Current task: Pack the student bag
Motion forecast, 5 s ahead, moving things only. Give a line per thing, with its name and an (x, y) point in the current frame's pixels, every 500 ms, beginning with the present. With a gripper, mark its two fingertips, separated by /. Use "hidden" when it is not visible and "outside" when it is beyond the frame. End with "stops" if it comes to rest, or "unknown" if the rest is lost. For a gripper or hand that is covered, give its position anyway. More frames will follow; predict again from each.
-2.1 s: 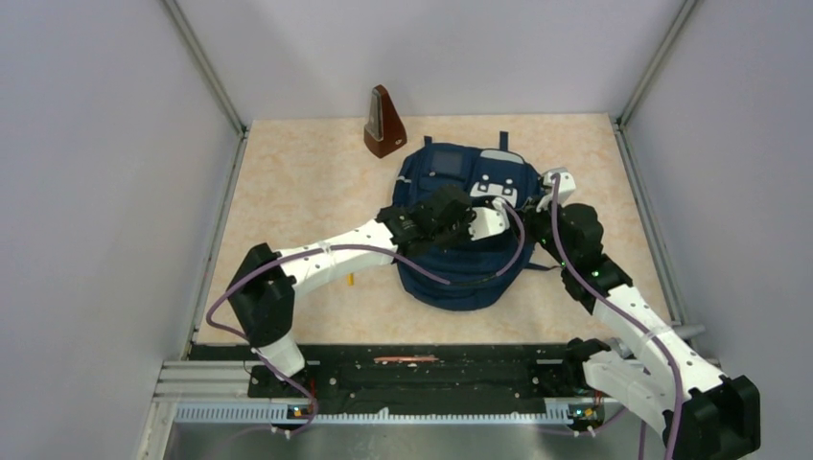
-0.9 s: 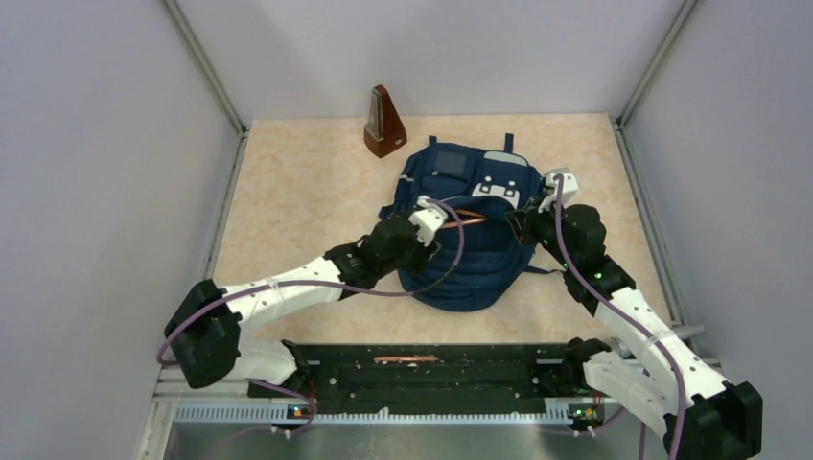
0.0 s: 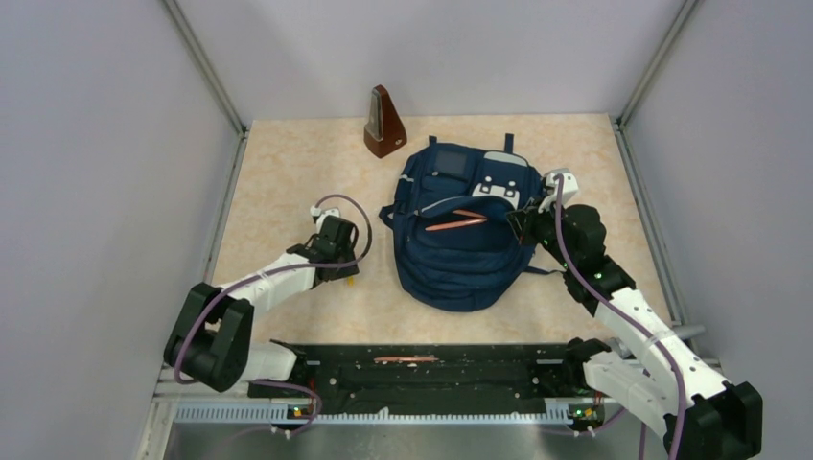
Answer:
navy blue backpack: (465, 225) (465, 225) (465, 225) (465, 225) (465, 225) (467, 225) (471, 224) (472, 224) (472, 216) (470, 201) (469, 186)
white pen with yellow cap: (351, 263) (349, 263) (376, 262) (403, 262) (454, 240) (474, 225) hidden hidden hidden hidden hidden
robot's left gripper: (341, 270)/(353, 267) (345, 268)/(350, 267) (346, 263)/(347, 262) (396, 264)/(397, 265) (448, 243)/(449, 244) (455, 213)/(461, 224) (440, 226)/(449, 243) (393, 214)/(407, 221) (399, 215)/(413, 218) (398, 232)/(411, 237) (405, 202)/(417, 211)
robot's right gripper: (511, 211)/(511, 211) (511, 211)/(511, 211) (511, 211)/(511, 211) (511, 211)/(511, 211) (510, 211)/(510, 211) (511, 212)/(511, 212) (511, 215)/(519, 214) (507, 236)/(534, 233) (495, 254)/(518, 261) (508, 234)/(509, 235) (513, 195)/(514, 195)

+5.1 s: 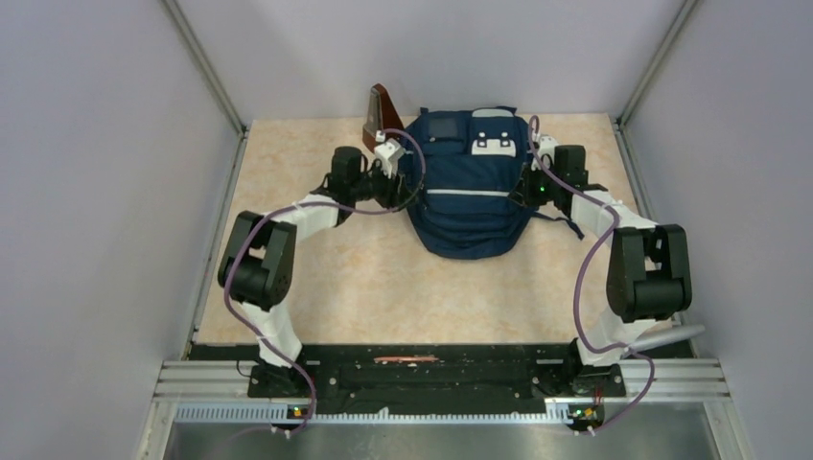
navy blue backpack: (469, 182) (469, 182) (469, 182) (471, 183) (474, 190) (477, 197) (483, 202) stops
robot's left gripper: (407, 189)/(417, 198) (416, 179)/(423, 189) (422, 191)/(422, 191) (423, 205)/(423, 205) (438, 224)/(438, 224) (446, 235)/(446, 235) (467, 242)/(467, 242) (439, 240)/(456, 243) (422, 224)/(438, 224) (439, 219)/(454, 219) (449, 219)/(451, 218)
robot's right gripper: (513, 196)/(514, 196) (513, 196)/(514, 195) (514, 195)/(515, 195) (515, 196)/(516, 196) (521, 202)/(523, 202) (521, 210)/(523, 210) (535, 211)/(537, 212) (523, 202)/(543, 204) (462, 242)/(477, 239) (455, 243)/(469, 240) (465, 240)/(465, 240)

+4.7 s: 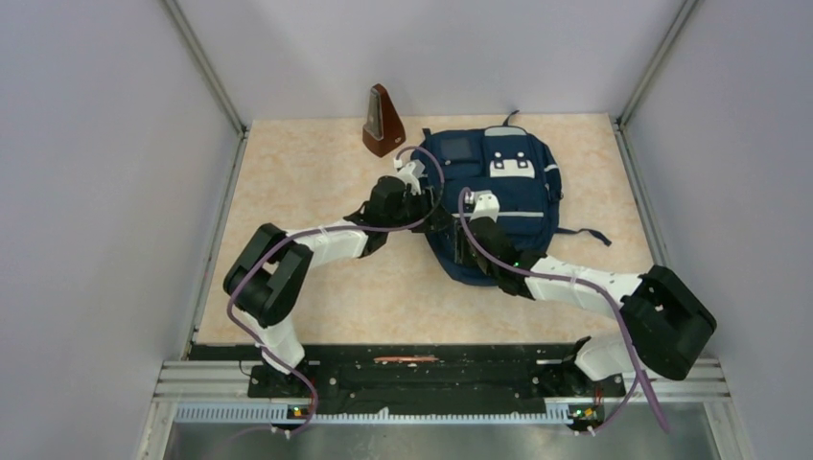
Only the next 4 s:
navy blue backpack: (488, 203) (488, 203) (454, 213) (422, 222) (397, 222) (384, 215) (376, 211) (370, 209) (365, 207)
robot's left gripper: (441, 219)/(454, 219) (449, 218)/(449, 218) (419, 226)/(420, 226) (374, 233)/(375, 233) (350, 238)/(351, 238) (344, 236)/(345, 236) (335, 234)/(336, 234) (310, 235)/(337, 230) (272, 226)/(305, 213)
robot's right gripper: (457, 242)/(469, 240) (469, 238)/(469, 238) (491, 244)/(491, 244) (486, 244)/(486, 244) (463, 233)/(463, 233) (451, 209)/(451, 209) (433, 194)/(433, 194) (439, 184)/(460, 169) (519, 191)/(551, 190)

